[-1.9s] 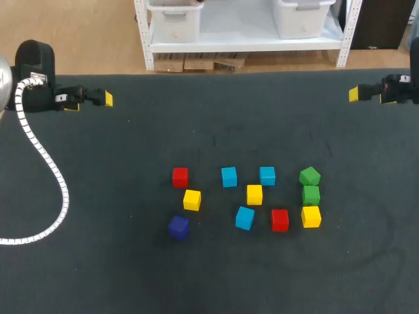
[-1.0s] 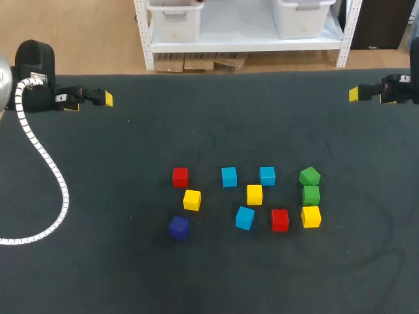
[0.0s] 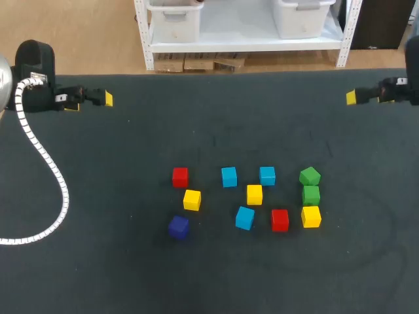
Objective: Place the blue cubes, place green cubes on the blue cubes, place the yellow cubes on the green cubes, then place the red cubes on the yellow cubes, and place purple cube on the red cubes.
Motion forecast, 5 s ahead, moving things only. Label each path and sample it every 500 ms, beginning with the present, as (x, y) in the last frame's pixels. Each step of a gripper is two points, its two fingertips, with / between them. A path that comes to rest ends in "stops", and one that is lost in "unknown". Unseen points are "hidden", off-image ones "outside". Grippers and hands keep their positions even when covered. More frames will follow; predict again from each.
light blue cube: (267, 176) (267, 176) (267, 176) (267, 176) (267, 176) (267, 176) (267, 176) (266, 169) (259, 155) (256, 145) (257, 143)
right gripper: (349, 98)/(379, 99) (324, 141)/(343, 123) (299, 184)/(308, 147) (293, 194)/(282, 152) (283, 185)/(271, 157) (280, 186)/(266, 156) (274, 187)/(265, 156) (269, 176)/(265, 155) (261, 160)/(258, 145) (258, 149)/(255, 135) (260, 150)/(256, 131)

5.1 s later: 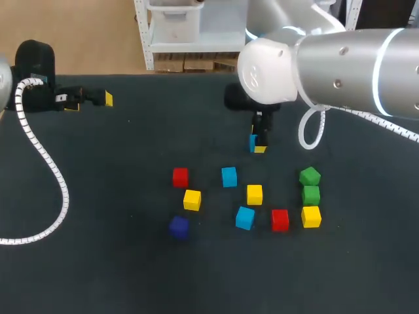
light blue cube: (245, 218) (245, 218) (245, 218) (245, 218) (245, 218) (245, 218) (245, 218) (245, 218) (245, 218) (246, 216) (252, 189)
right gripper: (260, 150)/(256, 131) (257, 132)/(260, 107) (266, 159)/(269, 132) (276, 186)/(277, 156) (267, 225)/(272, 189) (254, 236)/(258, 200) (245, 229)/(250, 200) (242, 230)/(249, 200) (245, 232)/(250, 203) (248, 223)/(250, 207) (255, 197)/(254, 179)

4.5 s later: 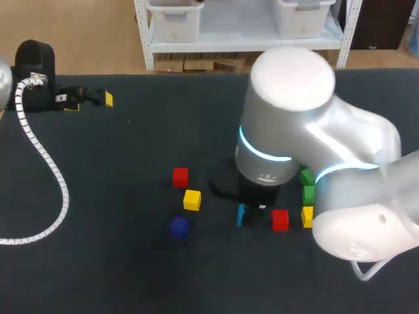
light blue cube: (246, 216) (252, 189) (259, 162) (244, 156) (232, 147) (234, 140) (237, 139) (239, 140) (240, 141) hidden hidden
right gripper: (248, 223)/(250, 207) (255, 197)/(254, 179) (263, 170)/(258, 151) (249, 164)/(244, 145) (235, 153)/(232, 136) (236, 147)/(234, 131) (238, 145)/(237, 129) (242, 147)/(240, 131) (241, 148)/(240, 132) (237, 151)/(236, 128) (243, 155)/(236, 125)

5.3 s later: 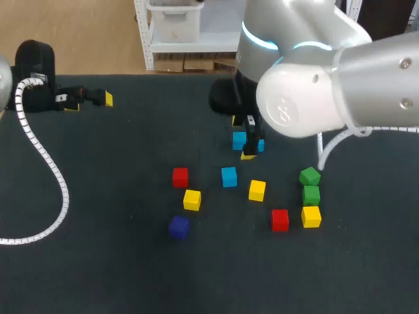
light blue cube: (229, 177) (229, 177) (229, 177) (226, 165) (219, 149) (218, 145) (221, 143) stops
right gripper: (247, 158)/(236, 124) (240, 178)/(232, 145) (235, 184)/(228, 157) (228, 171)/(225, 151) (221, 155)/(219, 140) (220, 149)/(219, 135) (223, 148)/(221, 133) (227, 147)/(226, 127) (232, 144)/(231, 123) (238, 139)/(239, 126) (240, 139)/(240, 126)

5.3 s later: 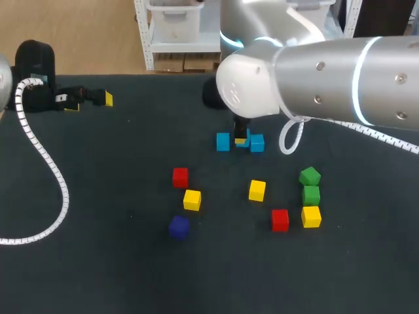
right gripper: (240, 141)/(240, 128) (239, 148)/(239, 134) (237, 147)/(237, 133) (238, 150)/(237, 130) (240, 150)/(239, 129) (241, 144)/(240, 131) (242, 145)/(240, 132) (241, 146)/(240, 132) (241, 147)/(240, 133) (247, 147)/(245, 129) (254, 148)/(251, 125)

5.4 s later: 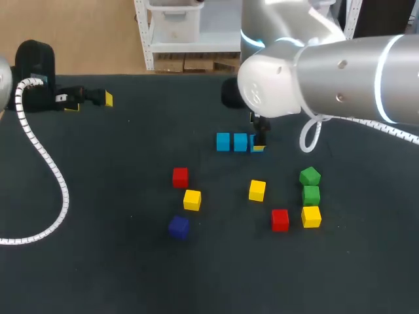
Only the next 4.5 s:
right gripper: (259, 148)/(255, 122) (259, 143)/(257, 128) (261, 142)/(259, 128) (261, 144)/(259, 131) (260, 145)/(257, 132) (259, 146)/(256, 132) (260, 148)/(257, 130) (265, 146)/(265, 118) (283, 129)/(294, 105) (295, 134)/(312, 111)

